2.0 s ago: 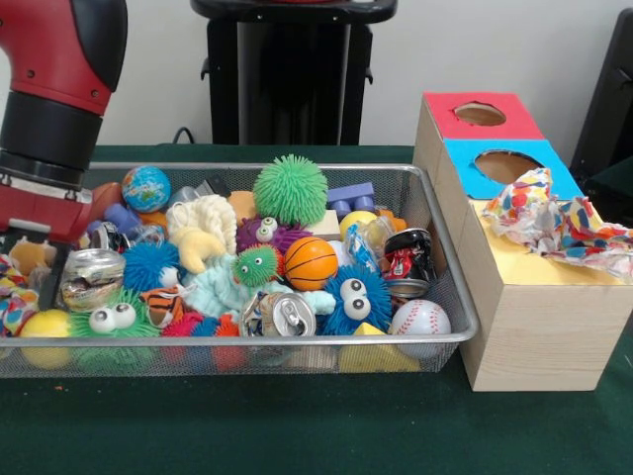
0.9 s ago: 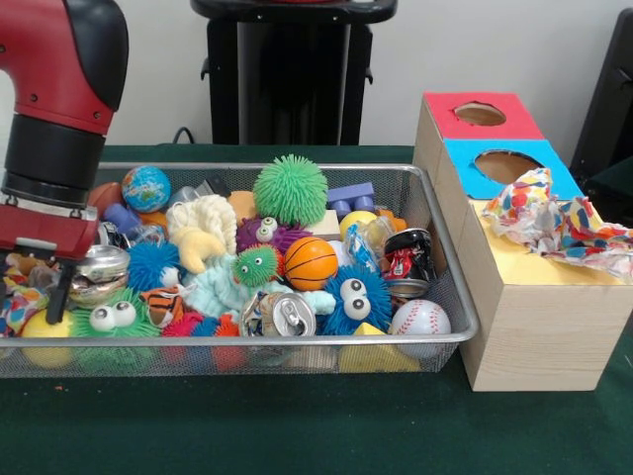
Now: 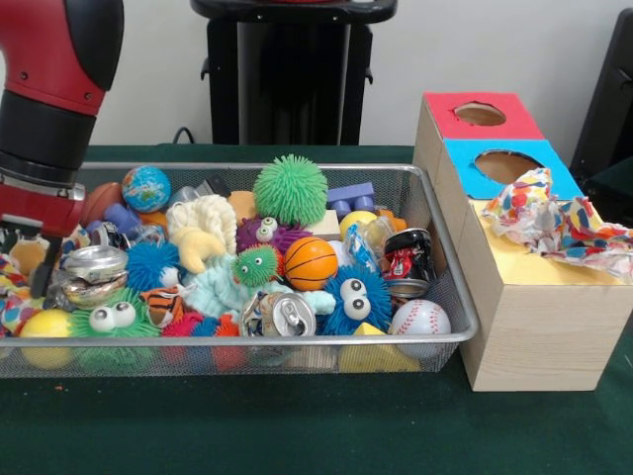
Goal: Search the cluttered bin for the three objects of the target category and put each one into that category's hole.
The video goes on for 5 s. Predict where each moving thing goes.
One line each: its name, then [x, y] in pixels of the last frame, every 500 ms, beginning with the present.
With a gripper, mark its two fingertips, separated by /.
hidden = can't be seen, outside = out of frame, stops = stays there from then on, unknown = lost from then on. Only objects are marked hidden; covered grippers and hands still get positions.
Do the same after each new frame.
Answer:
crumpled polka-dot paper: [12, 297] [11, 296] [10, 297] [13, 297] [14, 300] [17, 288] [28, 209] [57, 159] [122, 136] [226, 118] [326, 105]
gripper: [25, 296]/outside [16, 291]/outside [19, 291]/outside [22, 292]/outside [6, 289]/[6, 289] [9, 275]/[9, 275] [18, 189]/[18, 189] [50, 138]/[50, 138] [109, 110]/[109, 110] [210, 93]/[210, 93] [314, 81]/[314, 81]

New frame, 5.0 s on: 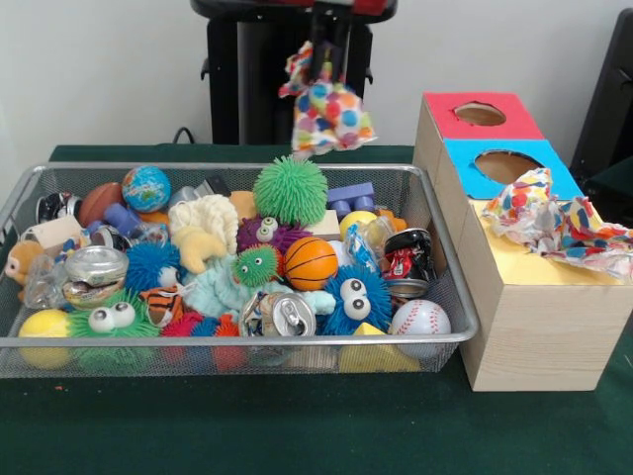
crumpled polka-dot paper: [326, 105] [408, 94] [475, 89] [515, 103] [552, 118] [578, 120] [590, 116] [588, 127] [580, 152] [567, 167] [544, 176]
gripper: [318, 80]/[318, 80] [395, 68]/[395, 68] [470, 64]/[470, 64] [514, 80]/[514, 80] [550, 98]/[550, 98] [578, 96]/[578, 96] [595, 88]/[595, 88] [590, 102]/[590, 102] [578, 128]/[578, 128] [558, 150]/[558, 150] [522, 162]/[522, 162]

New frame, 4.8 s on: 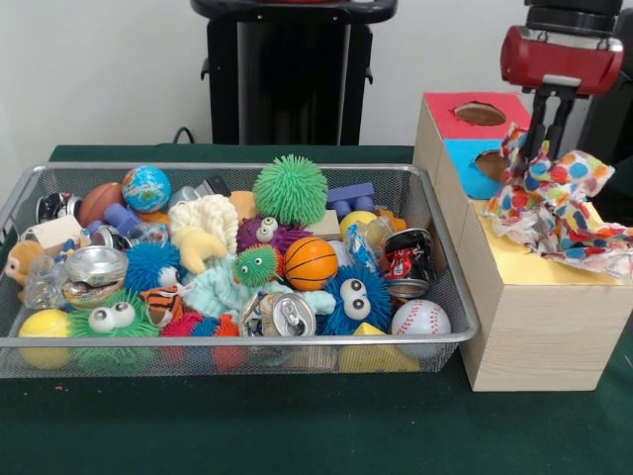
crumpled polka-dot paper: [554, 175] [529, 176] [530, 181] [560, 185] [589, 196] [595, 214] [589, 227] [578, 231] [574, 238] stops
crumpled polka-dot paper: [558, 228] [558, 230] [559, 231] [567, 234] [579, 239] [579, 246] [573, 249] [564, 252] [561, 255] stops
gripper: [540, 157]/[540, 157] [513, 170]/[513, 170] [510, 184]/[510, 184] [544, 195]/[544, 195] [571, 204]/[571, 204] [584, 216]/[584, 216] [574, 225]/[574, 225] [544, 235]/[544, 235] [540, 248]/[540, 248] stops

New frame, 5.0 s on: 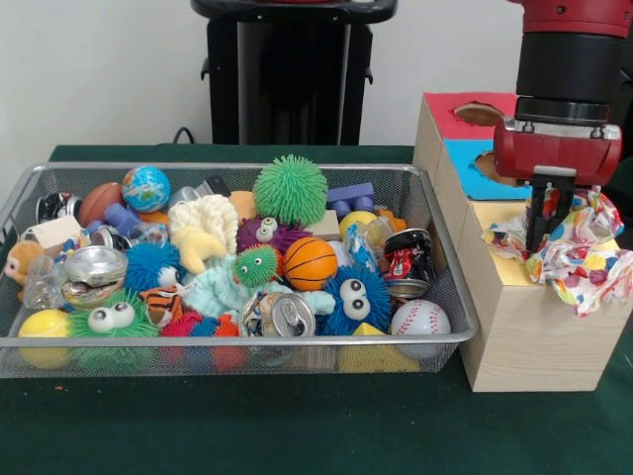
crumpled polka-dot paper: [573, 241] [573, 239] [574, 237] [574, 232] [565, 220] [562, 225] [555, 235] [552, 241] [556, 243] [554, 241] [554, 237]
crumpled polka-dot paper: [561, 257] [561, 256] [563, 253] [565, 249] [564, 242] [565, 241] [562, 240] [559, 241] [561, 242] [558, 240] [557, 237]
gripper: [538, 252]/[538, 252] [537, 251]/[537, 251] [536, 248]/[536, 248] [536, 246]/[536, 246] [529, 239]/[529, 239] [529, 246]/[529, 246] [525, 273]/[525, 273] [524, 292]/[524, 292] [550, 296]/[522, 293] [549, 295]/[520, 292] [547, 291]/[519, 288]

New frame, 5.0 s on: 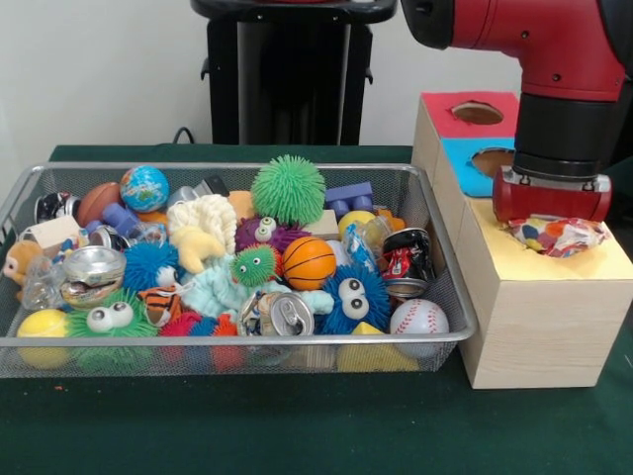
crumpled polka-dot paper: [554, 237] [559, 226] [561, 215] [558, 209] [552, 205] [542, 194] [538, 188] stops
gripper: [547, 290]/[519, 287] [551, 260]/[522, 257] [528, 234]/[528, 234] [525, 225]/[525, 225] [529, 220]/[501, 217] [513, 203]/[473, 198] [488, 162]/[448, 156] [444, 122]/[405, 115] [397, 114]/[357, 105] [331, 124]/[292, 114] [261, 133]/[223, 122]

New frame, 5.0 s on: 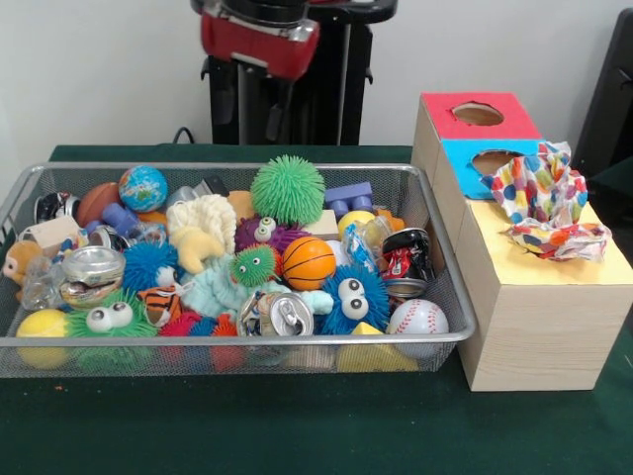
gripper: [260, 133]/[222, 122] [195, 140]/[158, 129] [152, 148]/[113, 137] [146, 174]/[108, 164] [139, 203]/[100, 196] [102, 219]/[60, 214] [87, 233]/[45, 229] [102, 252]/[60, 249] [110, 259]/[69, 257] [100, 240]/[58, 237] [65, 200]/[21, 194]

